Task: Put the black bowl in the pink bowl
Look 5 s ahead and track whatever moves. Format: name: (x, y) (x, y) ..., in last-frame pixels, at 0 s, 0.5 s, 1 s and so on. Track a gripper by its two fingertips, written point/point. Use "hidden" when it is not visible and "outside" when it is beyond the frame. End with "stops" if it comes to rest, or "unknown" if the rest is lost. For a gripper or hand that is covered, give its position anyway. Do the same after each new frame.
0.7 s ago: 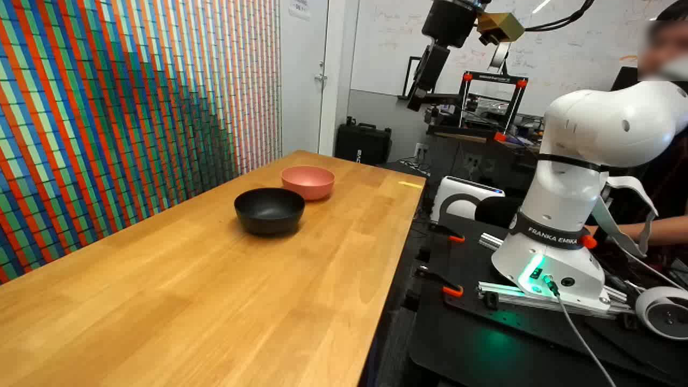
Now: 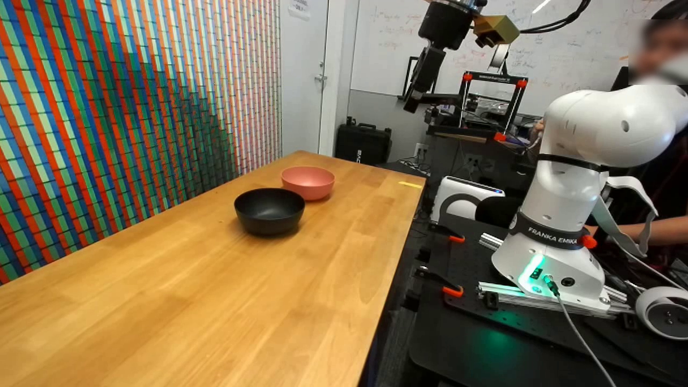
black bowl: (270, 211) (270, 211) (270, 211) (270, 211) (270, 211) (270, 211) (270, 210) (263, 204) (253, 186) (266, 157) (296, 153)
gripper: (407, 102)/(408, 111) (366, 121)/(356, 126) (329, 147)/(307, 149) (299, 182)/(271, 186) (299, 184)/(271, 191) (299, 181)/(272, 189) (298, 194)/(279, 200) (287, 193)/(284, 194) (281, 179)/(280, 180) (295, 147)/(293, 147) (326, 143)/(325, 143)

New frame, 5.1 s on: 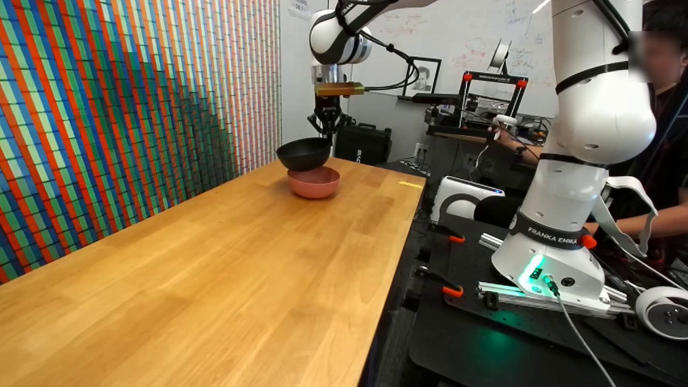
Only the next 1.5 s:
black bowl: (303, 154) (308, 162) (312, 171) (315, 176)
gripper: (330, 146)/(329, 146) (333, 155)/(329, 156) (337, 152)/(317, 152) (335, 118)/(310, 116)

